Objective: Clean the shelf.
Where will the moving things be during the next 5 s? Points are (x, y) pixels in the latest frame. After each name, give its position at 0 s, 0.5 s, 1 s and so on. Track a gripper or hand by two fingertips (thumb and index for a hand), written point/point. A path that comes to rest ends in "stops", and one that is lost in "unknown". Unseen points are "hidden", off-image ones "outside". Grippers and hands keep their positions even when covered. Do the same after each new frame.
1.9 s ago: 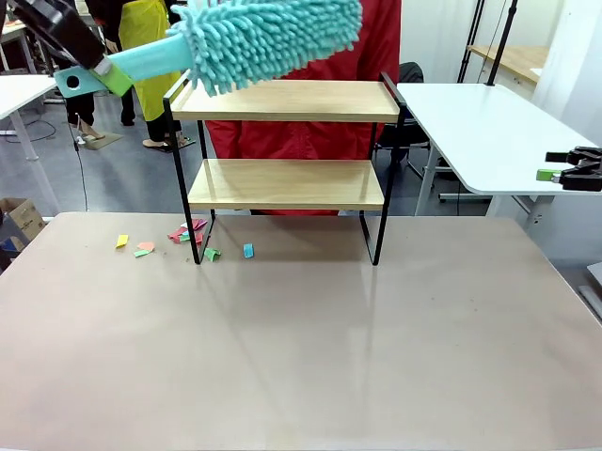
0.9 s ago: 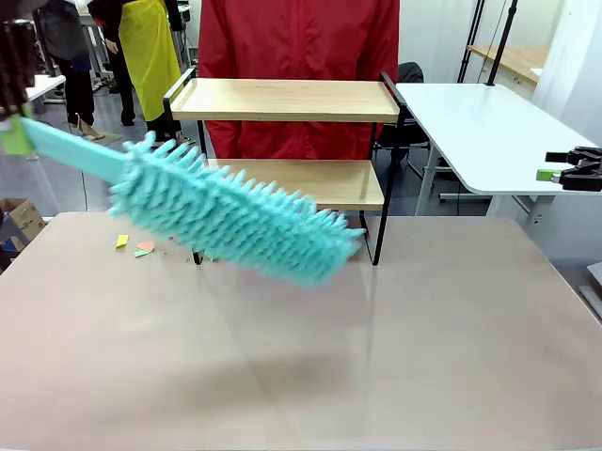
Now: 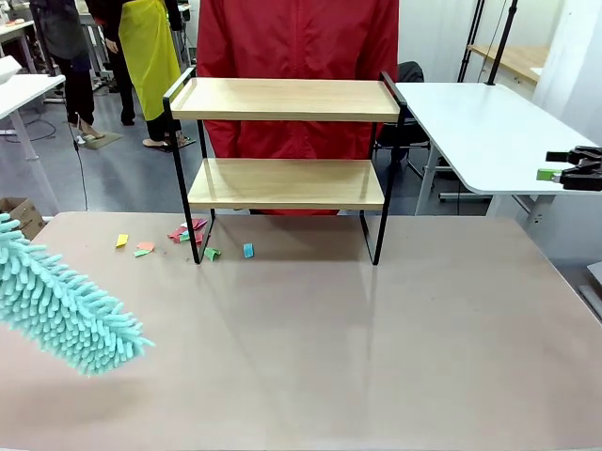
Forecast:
turquoise microfiber duster: (5, 280) (5, 280) (5, 280) (14, 272) (97, 254) (164, 257) (221, 265) (242, 259) (263, 254) (280, 249) (280, 249)
robot's left gripper: outside outside outside outside outside (56, 248)/(61, 242) (74, 258)/(79, 251) (140, 263)/(143, 257) (164, 267)/(166, 261) stops
robot's right gripper: (546, 158)/(538, 174) (546, 158)/(538, 174) (546, 158)/(538, 174) (543, 149)/(538, 165) (534, 108)/(538, 124) (513, 94)/(533, 108) (503, 102)/(523, 114) (456, 115)/(479, 128) (403, 125)/(423, 138) (373, 178)/(389, 198) (384, 185)/(394, 214)

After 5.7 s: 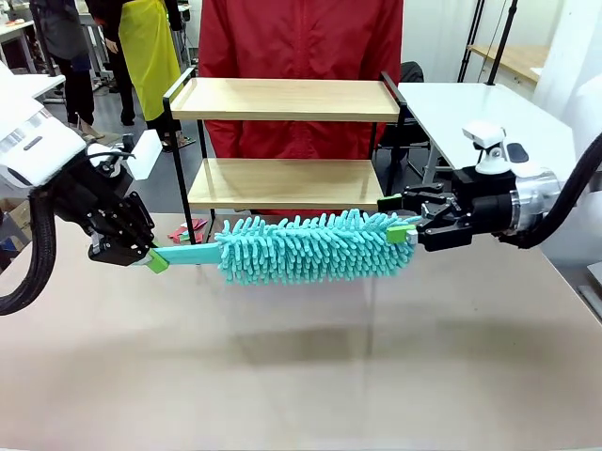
turquoise microfiber duster: (280, 250) (280, 250) (280, 250) (280, 250) (280, 250) (280, 250) (280, 250) (280, 250) (281, 249) (331, 197) (413, 112)
robot's left gripper: (165, 267)/(168, 261) (165, 267)/(168, 261) (165, 267)/(167, 261) (165, 267)/(167, 261) (165, 266)/(167, 261) (160, 273)/(168, 252) (155, 259)/(165, 233) (71, 216)/(93, 179) (14, 222)/(38, 185) (22, 220)/(46, 183) (20, 221)/(44, 183)
robot's right gripper: (376, 208)/(385, 234) (365, 229)/(374, 253) (358, 241)/(365, 260) (354, 249)/(356, 254) (353, 249)/(355, 254) (353, 249)/(355, 253) (354, 249)/(355, 253) (354, 249)/(355, 253) (354, 249)/(355, 253) (372, 216)/(374, 219) (454, 90)/(457, 92)

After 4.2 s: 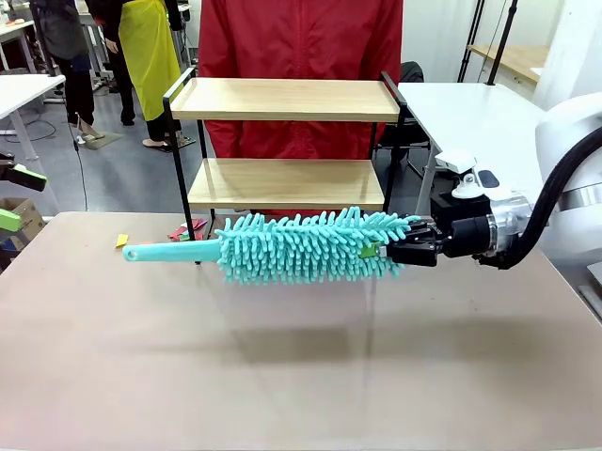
turquoise microfiber duster: (281, 248) (364, 163) (447, 78) (513, 22) (513, 84) (514, 147) (514, 153) (515, 159) stops
robot's right gripper: (354, 248)/(356, 252) (398, 174)/(401, 177) (501, 44)/(502, 44) (597, 46)/(592, 43) (591, 98)/(584, 95) (542, 161)/(536, 159) (540, 170)/(534, 168) stops

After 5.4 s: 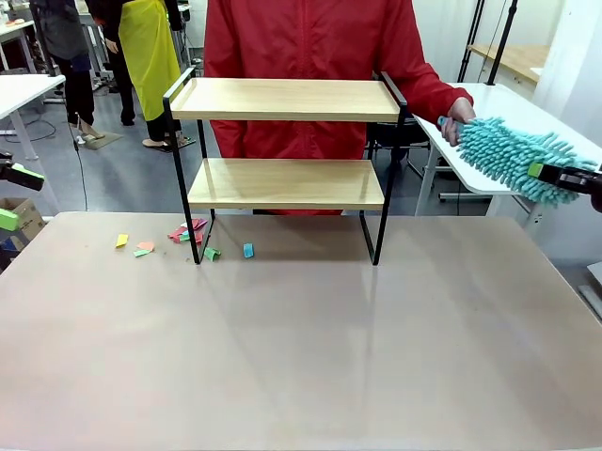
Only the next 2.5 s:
turquoise microfiber duster: (516, 158) (512, 154) (513, 151) (480, 164) (447, 177) (414, 190)
human hand: (471, 124)/(455, 144) (471, 122)/(455, 143) (472, 119)/(456, 141) (448, 132)/(435, 148) (423, 144)/(413, 156) (399, 157)/(391, 163)
robot's right gripper: (557, 176)/(529, 168) (574, 153)/(545, 143) outside outside outside outside

